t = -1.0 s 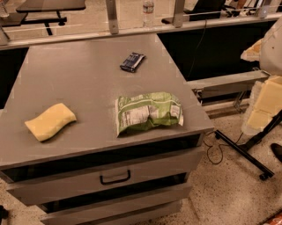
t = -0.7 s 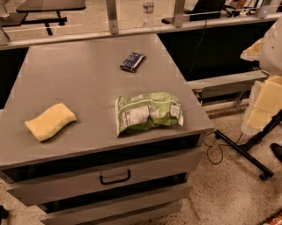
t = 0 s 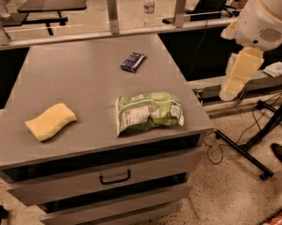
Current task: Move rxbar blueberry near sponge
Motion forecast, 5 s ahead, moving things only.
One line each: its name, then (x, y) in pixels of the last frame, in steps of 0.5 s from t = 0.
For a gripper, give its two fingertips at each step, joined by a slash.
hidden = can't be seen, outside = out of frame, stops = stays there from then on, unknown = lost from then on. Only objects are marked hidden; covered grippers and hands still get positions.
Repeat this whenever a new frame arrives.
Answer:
dark blue RXBAR snack bar: (133, 62) (133, 62) (133, 62) (133, 62) (133, 62) (133, 62) (133, 62) (132, 63) (131, 63) (129, 63) (125, 60)
robot gripper with yellow fingers: (225, 98)/(222, 36) (195, 75)/(195, 22) (162, 58)/(168, 15) (143, 58)/(154, 24) (132, 62)/(143, 32) (128, 67)/(140, 39) (125, 72)/(137, 46) (125, 73)/(132, 54) (125, 71)/(127, 61) (125, 70)/(126, 59) (123, 69)/(121, 54)

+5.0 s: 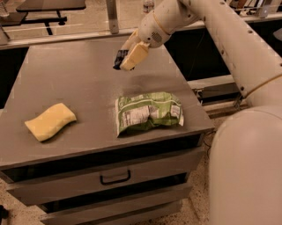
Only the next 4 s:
dark blue RXBAR snack bar: (125, 60) (109, 73) (90, 87) (82, 95) (80, 97) (82, 99) (87, 104) stops
robot gripper with yellow fingers: (123, 69)/(121, 54) (109, 83)/(102, 64) (94, 97)/(82, 77) (88, 106)/(73, 87) (87, 108)/(70, 88) (88, 109)/(68, 85) (96, 113)/(64, 76) (104, 111)/(68, 64) (120, 101)/(87, 47)

